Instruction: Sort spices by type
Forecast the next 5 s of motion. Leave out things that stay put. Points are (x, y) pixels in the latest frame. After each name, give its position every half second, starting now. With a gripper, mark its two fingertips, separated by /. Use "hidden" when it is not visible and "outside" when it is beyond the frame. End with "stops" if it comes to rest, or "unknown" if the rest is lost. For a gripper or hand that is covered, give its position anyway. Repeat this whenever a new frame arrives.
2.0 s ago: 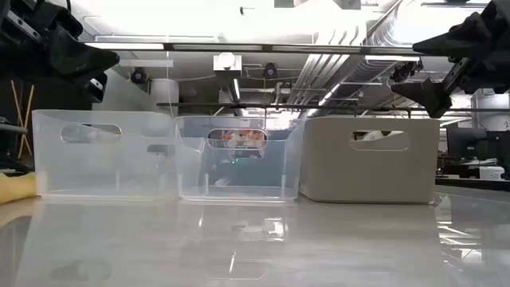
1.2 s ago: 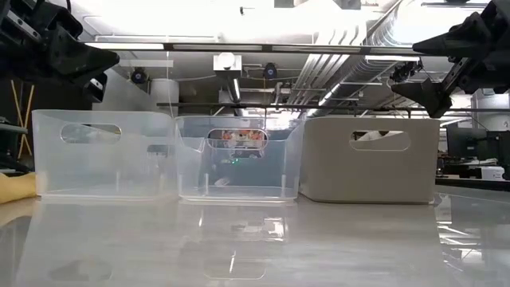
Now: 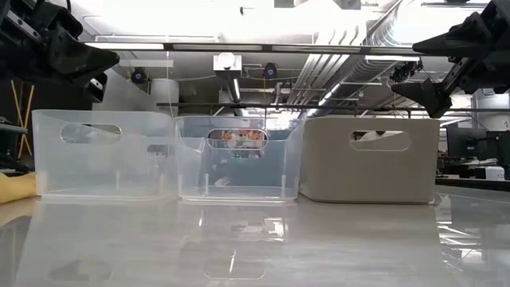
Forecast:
robot's right gripper: (411, 51)/(391, 89) (411, 51)/(391, 89) (406, 33)/(389, 76) outside outside outside outside outside outside outside outside

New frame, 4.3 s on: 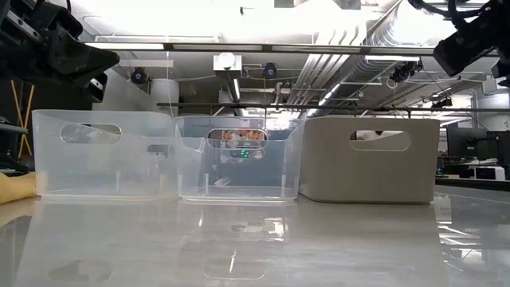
dark spice bottle with red label: hidden hidden hidden (354, 110) (354, 134) (355, 154) stops
robot's left gripper: (117, 60)/(117, 60) (117, 60)/(117, 60) (117, 60)/(117, 60) (117, 60)/(117, 60) (117, 60)/(117, 60) (117, 60)/(117, 60) (117, 60)/(117, 59) (118, 58)/(118, 58) outside (120, 63)/(128, 56) (108, 111)/(133, 111)
robot's right gripper: outside outside (395, 19)/(393, 31) (356, 112)/(351, 114) (352, 133)/(344, 134) (358, 132)/(348, 132) (356, 88)/(352, 94) outside/(330, 23) outside/(334, 15) (315, 6)/(330, 24) (323, 38)/(334, 45)

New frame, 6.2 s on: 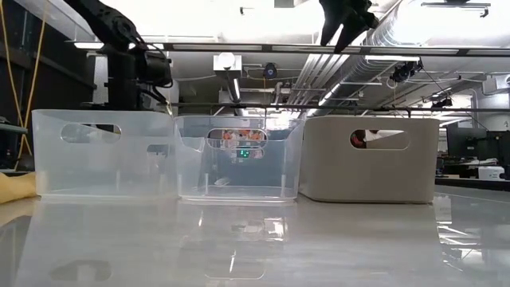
yellow-capped spice bottle: hidden hidden hidden hidden hidden (311, 100) (314, 121) (316, 140) (319, 154) stops
robot's left gripper: (111, 146)/(134, 150) (108, 147)/(129, 151) (110, 143)/(125, 145) (179, 67)/(188, 51) (275, 52)/(279, 32) (306, 87)/(310, 79) (306, 120)/(308, 118) (309, 126)/(312, 126) (312, 107)/(315, 105) (241, 83)/(249, 76) (130, 113)/(149, 115)
robot's right gripper: (321, 46)/(335, 53) (321, 46)/(335, 53) (321, 44)/(333, 53) (329, 23)/(337, 39) outside/(357, 16) outside/(357, 17) outside/(356, 17) outside/(356, 17) outside/(356, 17) outside/(356, 17) outside/(350, 14)

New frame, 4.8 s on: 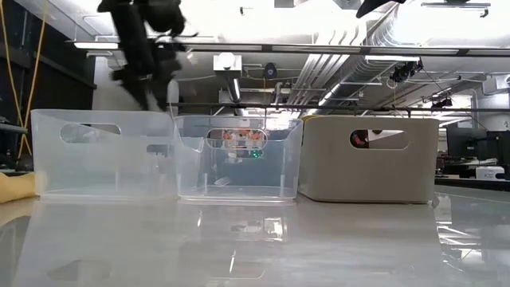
gold-lidded spice jar: hidden hidden hidden hidden hidden hidden (129, 103) (127, 146) stops
robot's left gripper: (147, 111)/(163, 112) (124, 130)/(144, 130) (124, 140)/(143, 141) (126, 143)/(142, 144) (129, 98)/(144, 94) (134, 31)/(132, 8) (142, 90)/(128, 83) (144, 119)/(129, 118) (145, 112)/(125, 109) (185, 64)/(185, 47) (221, 19)/outside
robot's right gripper: (345, 0)/(356, 17) outside/(347, 12) outside/(348, 13) outside/(350, 14) outside/(349, 13) outside/(348, 13) outside/(348, 12) outside/(350, 14) outside/(350, 14) outside/(365, 16) outside

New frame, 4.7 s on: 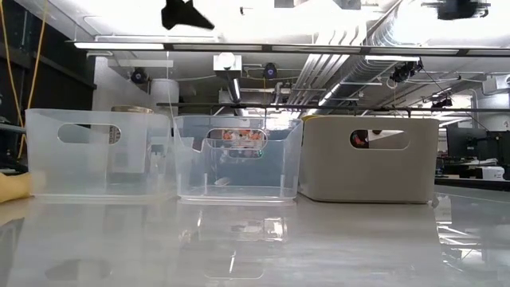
gold-lidded spice jar: hidden hidden hidden hidden (433, 128) (187, 131) (153, 136) (153, 136) (153, 136) (153, 136) (158, 134)
robot's left gripper: (214, 29)/(220, 0) (220, 22)/outside (218, 26)/(226, 5) (218, 26)/(226, 5) (220, 23)/(225, 2) (215, 20)/outside outside outside (177, 60)/(140, 34) (184, 77)/(150, 42) (175, 117)/(132, 100)
robot's right gripper: (458, 2)/(454, 20) outside outside outside (413, 81)/(413, 81) (193, 82)/(193, 82) outside (364, 37)/(364, 37) (394, 47)/(394, 47) stops

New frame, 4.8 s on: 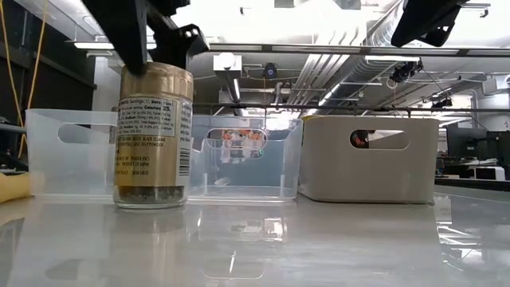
gold-lidded spice jar: (153, 136) (167, 132) (178, 14) (145, 65) (111, 115) (99, 134) (105, 142) (106, 144) (108, 145) stops
robot's left gripper: (179, 100)/(141, 75) (184, 116)/(153, 105) (182, 11)/outside (114, 47)/(107, 28) (101, 108)/(96, 103) (103, 112)/(97, 109) (111, 111)/(106, 104) (132, 78)/(124, 68) (71, 55)/(69, 53) (86, 101)/(86, 101) (103, 109)/(103, 109)
robot's right gripper: (393, 47)/(393, 47) (393, 47)/(393, 47) (388, 49)/(388, 49) (372, 56)/(372, 56) (372, 55)/(372, 55) (371, 55)/(371, 55) (371, 54)/(371, 54) (371, 54)/(371, 54) (371, 54)/(371, 54) (368, 52)/(368, 52) (366, 51)/(366, 51)

